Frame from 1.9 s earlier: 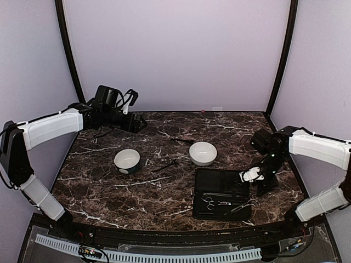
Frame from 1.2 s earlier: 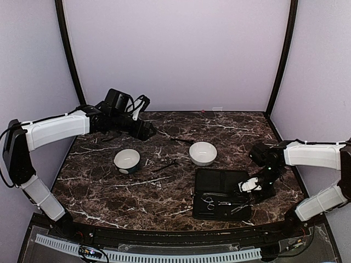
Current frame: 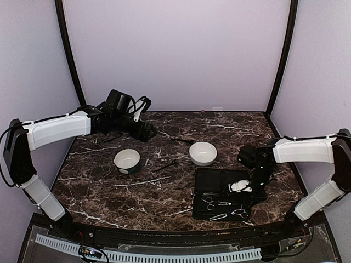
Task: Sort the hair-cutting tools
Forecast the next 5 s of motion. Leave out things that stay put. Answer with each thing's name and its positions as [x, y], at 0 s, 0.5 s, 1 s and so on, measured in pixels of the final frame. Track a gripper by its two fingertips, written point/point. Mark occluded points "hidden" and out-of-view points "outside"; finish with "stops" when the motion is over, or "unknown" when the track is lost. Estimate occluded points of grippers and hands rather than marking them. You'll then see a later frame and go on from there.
robot's left gripper: [142, 128]/[156, 134] [142, 128]/[157, 135] [144, 129]/[159, 136] [145, 129]/[159, 136] [144, 130]/[159, 137] [145, 132]/[160, 140] [145, 132]/[161, 141] [145, 132]/[162, 141] stops
robot's right gripper: [247, 208]/[246, 205] [247, 205]/[246, 201] [243, 206]/[242, 200] [237, 212]/[236, 207] [238, 210]/[238, 209] [240, 209]/[239, 209] [243, 208]/[243, 208] [245, 208]/[245, 208] [245, 208]/[245, 208] [239, 213]/[239, 213] [233, 214]/[233, 213]

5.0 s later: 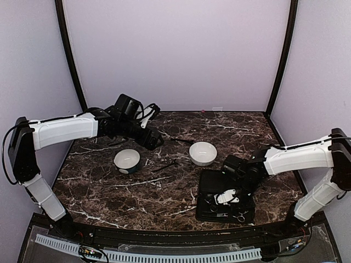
robot's left gripper: [147, 133]/[164, 143] [148, 134]/[164, 144] [149, 136]/[165, 145] [149, 138]/[165, 148] [150, 138]/[166, 148] [151, 142]/[167, 153] [151, 142]/[167, 153] [148, 128]/[163, 139] [156, 145]/[166, 155] [159, 157]/[168, 166] [163, 162]/[168, 167]
robot's right gripper: [233, 214]/[233, 213] [229, 216]/[228, 212] [238, 214]/[236, 208] [240, 216]/[237, 210] [237, 212]/[235, 205] [236, 212]/[234, 205] [238, 206]/[236, 197] [242, 181]/[244, 170] [234, 185]/[235, 177] [232, 186]/[234, 178] [234, 178]/[236, 169]

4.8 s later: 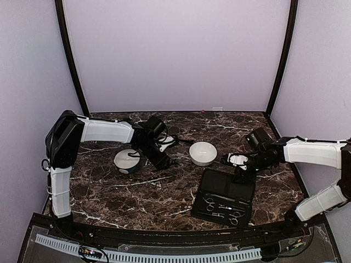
black zippered tool case: [224, 198] [224, 198] [223, 199] [222, 202] [216, 206] [216, 206] [216, 206] [215, 205] [215, 201] stops
silver cutting scissors: [219, 206] [219, 206] [219, 207] [218, 210] [217, 216] [217, 216] [217, 216] [216, 215] [213, 210] stops
robot's left gripper: [161, 161]/[168, 168] [164, 164]/[168, 167] [168, 162]/[169, 163] [168, 150]/[170, 151] [166, 151]/[167, 152] [165, 151]/[166, 151] [165, 150]/[167, 152] [165, 150]/[167, 152] [165, 150]/[168, 153] [160, 162]/[166, 171] [161, 167]/[164, 171]
robot's right gripper: [233, 181]/[235, 173] [235, 176]/[238, 166] [234, 178]/[237, 169] [228, 182]/[228, 180] [203, 182]/[203, 182] [206, 182]/[205, 175] [211, 189]/[210, 183] [209, 182]/[208, 179] [214, 176]/[214, 176] [217, 169]/[217, 161] [225, 165]/[227, 156]

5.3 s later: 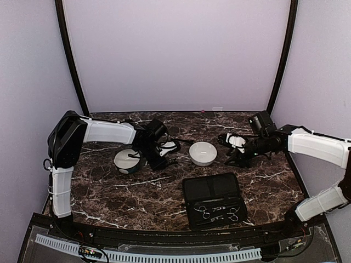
black hair clip: [166, 165] [168, 163] [183, 171] [192, 178] [199, 181] [210, 176] [229, 171] [230, 171] [226, 175] [220, 179] [214, 181]
robot's left gripper: [163, 168]/[164, 168] [166, 165]/[166, 166] [180, 172]/[180, 172] [188, 184]/[188, 185] [191, 186]/[191, 187] [201, 186]/[201, 186] [225, 174]/[226, 174] [229, 175]/[229, 175] [222, 179]/[222, 180] [217, 181]/[218, 181] [211, 181]/[212, 183]
robot's right gripper: [225, 164]/[227, 155] [225, 166]/[227, 157] [228, 162]/[229, 153] [216, 179]/[216, 171] [213, 177]/[213, 169] [240, 156]/[244, 148] [246, 148]/[252, 140] [249, 146]/[255, 138] stops

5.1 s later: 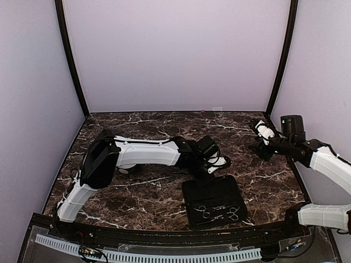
black hair clip: [213, 181] [218, 179] [217, 179] [216, 179] [212, 182] [213, 185] [215, 189] [215, 185] [213, 185] [212, 186] [208, 184]
robot's left gripper: [209, 181]/[211, 184] [216, 173]/[220, 179] [219, 176]/[223, 182] [220, 176]/[222, 179] [213, 178]/[217, 184] [217, 176]/[219, 183] [222, 180]/[224, 189] [221, 176]/[223, 185] [219, 182]/[220, 188] [218, 185]/[218, 186] [213, 183]/[213, 184]

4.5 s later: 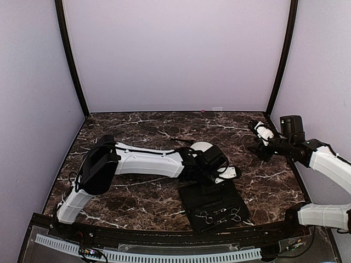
black hair clip: [212, 186] [207, 184] [203, 186] stops
black hair clip: [183, 141] [183, 141] [183, 141] [183, 141] [183, 141] [183, 141] [183, 141] [183, 141] [183, 141] [183, 143] [173, 151]
robot's left gripper: [218, 185]/[218, 186] [212, 183]/[213, 184] [208, 185]/[209, 187] [208, 188]/[209, 190] [208, 189]/[210, 194] [207, 166]/[213, 179] [170, 129]/[181, 136] [180, 137]/[188, 144] [184, 134]/[190, 141] [183, 143]/[185, 144] [170, 154]/[170, 154]
robot's right gripper: [248, 148]/[254, 140] [248, 148]/[254, 140] [248, 148]/[254, 140] [248, 149]/[254, 141] [248, 149]/[254, 141] [248, 149]/[254, 141] [247, 150]/[254, 142] [247, 152]/[253, 144] [247, 152]/[253, 144] [246, 153]/[252, 145] [245, 157]/[250, 149]

